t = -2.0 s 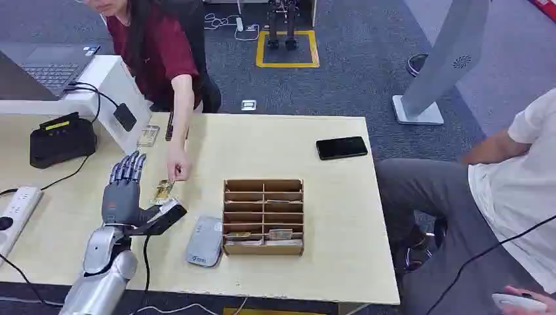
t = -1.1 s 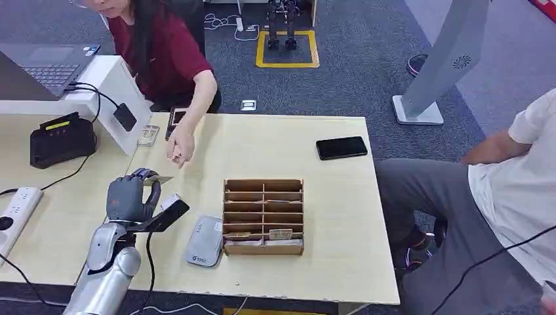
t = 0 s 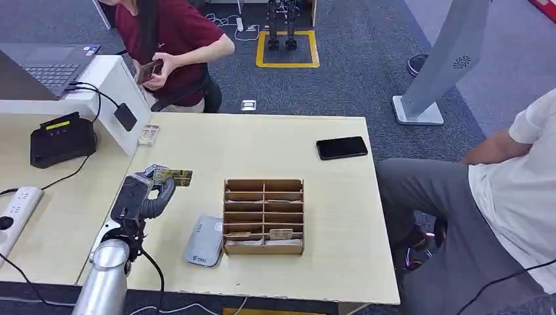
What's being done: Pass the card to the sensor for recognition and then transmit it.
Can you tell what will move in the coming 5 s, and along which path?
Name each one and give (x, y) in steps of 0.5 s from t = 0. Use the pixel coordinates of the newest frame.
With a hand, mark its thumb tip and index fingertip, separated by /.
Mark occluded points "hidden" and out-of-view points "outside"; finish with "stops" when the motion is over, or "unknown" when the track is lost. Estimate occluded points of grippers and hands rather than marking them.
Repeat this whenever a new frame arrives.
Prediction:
gold patterned card: (173, 178) (175, 183) (173, 204) (175, 220) (179, 219) (186, 216) (191, 219) (194, 225) (195, 231) (192, 229) (190, 228)
wooden card organizer: (263, 217) (263, 217) (263, 217) (263, 217) (263, 217) (265, 217) (269, 219) (273, 222) stops
gray robot hand: (171, 179)/(163, 169) (173, 185)/(163, 173) (171, 208)/(162, 195) (173, 224)/(163, 211) (177, 222)/(167, 209) (184, 220)/(174, 206) (188, 223)/(178, 208) (191, 228)/(183, 214) (193, 234)/(185, 219) stops
woman's right hand (as seen in image): (155, 57)/(149, 75) (132, 74)/(128, 79) (170, 104)/(173, 111) (193, 161)/(202, 170) (191, 194)/(200, 204) (197, 202)/(204, 210) (211, 195)/(219, 203) (208, 193)/(220, 204) (206, 184)/(216, 197) stops
woman's left hand (as seen in image): (139, 66)/(142, 82) (133, 66)/(128, 71) outside outside outside outside outside outside outside outside (142, 82)/(135, 84)
man's hand with wristwatch: outside outside outside outside outside (543, 278)/(519, 289) (528, 281)/(507, 294) (518, 284)/(501, 299) (515, 286)/(498, 300) (529, 278)/(509, 291) (544, 270)/(520, 281)

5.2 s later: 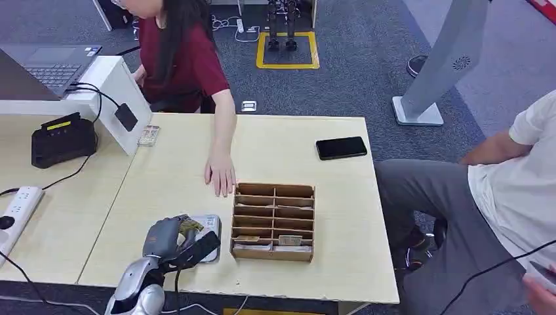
gold patterned card: (189, 227) (189, 204) (180, 146) (179, 146) (177, 138) (174, 126) (171, 120) (171, 122) (175, 119) (172, 112) (164, 103)
gray robot hand: (192, 232)/(187, 218) (188, 209)/(184, 195) (178, 151)/(165, 138) (177, 149)/(164, 137) (176, 142)/(167, 130) (174, 130)/(172, 118) (172, 124)/(175, 113) (171, 126)/(174, 115) (179, 135)/(184, 106) (191, 151)/(196, 106) (200, 168)/(204, 116)
woman's right hand (as seen in image): (207, 183)/(217, 196) (207, 183)/(217, 196) (207, 183)/(217, 195) (211, 172)/(218, 181) (204, 153)/(207, 161) (188, 129)/(188, 137) (177, 116)/(175, 123) (177, 119)/(174, 125) (182, 116)/(180, 123) (180, 107)/(178, 114) (171, 97)/(169, 104)
woman's left hand (as seen in image): (142, 82)/(135, 84) (142, 83)/(136, 85) (142, 81)/(136, 84) (140, 80)/(135, 83) (138, 80)/(132, 82) (136, 79)/(130, 81) (134, 77)/(127, 77) (133, 74)/(125, 71) (132, 71)/(123, 69) (131, 69)/(122, 66) (131, 68)/(121, 63)
man's hand with wristwatch: (550, 267)/(524, 278) (525, 241)/(504, 248) (452, 218)/(427, 221) (439, 217)/(414, 219) (434, 217)/(408, 220) (434, 218)/(408, 222) (438, 218)/(412, 221) (449, 225)/(423, 228) (456, 230)/(431, 234) outside outside

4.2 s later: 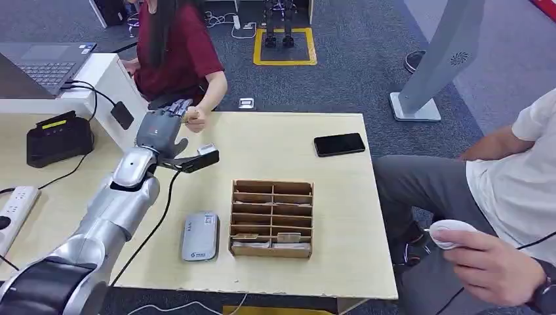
gold patterned card: (177, 117) (169, 108) (161, 100) (155, 104) (152, 117) (149, 125) stops
gray robot hand: (185, 141)/(191, 100) (194, 158)/(199, 110) (204, 174)/(208, 120) (210, 198)/(216, 140) (215, 226)/(224, 166) (217, 247)/(230, 189) (218, 251)/(234, 200) (221, 257)/(237, 208) (220, 263)/(237, 214) (223, 269)/(241, 221) (229, 278)/(248, 229)
woman's right hand (as seen in image): (186, 114)/(183, 120) (177, 103)/(174, 110) (168, 92)/(165, 100) (153, 80)/(149, 87) (134, 68)/(128, 72) (122, 58)/(115, 60) (122, 59)/(115, 60) (126, 58)/(119, 61) (127, 58)/(120, 61) (128, 58)/(119, 60) (131, 56)/(119, 59)
woman's left hand (as seen in image): (131, 70)/(122, 68) (131, 69)/(122, 65) (130, 67)/(121, 62) (130, 64)/(120, 60) (128, 60)/(120, 58) (127, 56)/(118, 56) stops
man's hand with wristwatch: (458, 231)/(433, 235) outside outside outside outside outside outside outside outside outside (554, 223)/(545, 226)

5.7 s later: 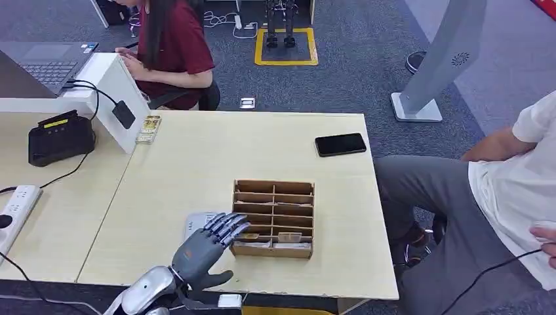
tan card: (246, 237) (246, 237) (246, 237) (246, 237) (245, 238) (242, 241) (230, 212) (187, 103) (175, 91) (169, 94) (163, 97)
gray robot hand: (232, 273)/(249, 224) (238, 268)/(254, 219) (242, 264)/(257, 215) (243, 256)/(254, 223) (243, 245)/(248, 236) (244, 246)/(248, 238) (231, 218)/(235, 207) (184, 110)/(187, 94) (173, 98)/(175, 81) (168, 100)/(169, 85) (163, 103)/(163, 88)
woman's right hand (as seen in image): (127, 56)/(118, 57) (125, 56)/(118, 59) (124, 56)/(118, 60) (124, 56)/(118, 60) (125, 56)/(118, 60) (126, 55)/(119, 59) (125, 54)/(120, 58) (127, 53)/(121, 58) (139, 67)/(135, 72) (154, 82)/(149, 88) (168, 97)/(163, 104)
woman's left hand (as seen in image): (124, 51)/(114, 50) (125, 51)/(114, 49) (125, 50)/(114, 49) (125, 50)/(114, 49) (125, 50)/(114, 49) (125, 50)/(113, 48) (124, 50)/(113, 48) (128, 50)/(118, 49) (129, 54)/(120, 52) (130, 59)/(122, 55) (131, 63)/(123, 58)
man's hand with wristwatch: (551, 226)/(531, 231) (549, 227)/(527, 232) (549, 228)/(528, 234) (551, 230)/(531, 235) (553, 231)/(533, 238) outside outside outside outside outside (467, 248)/(448, 274)

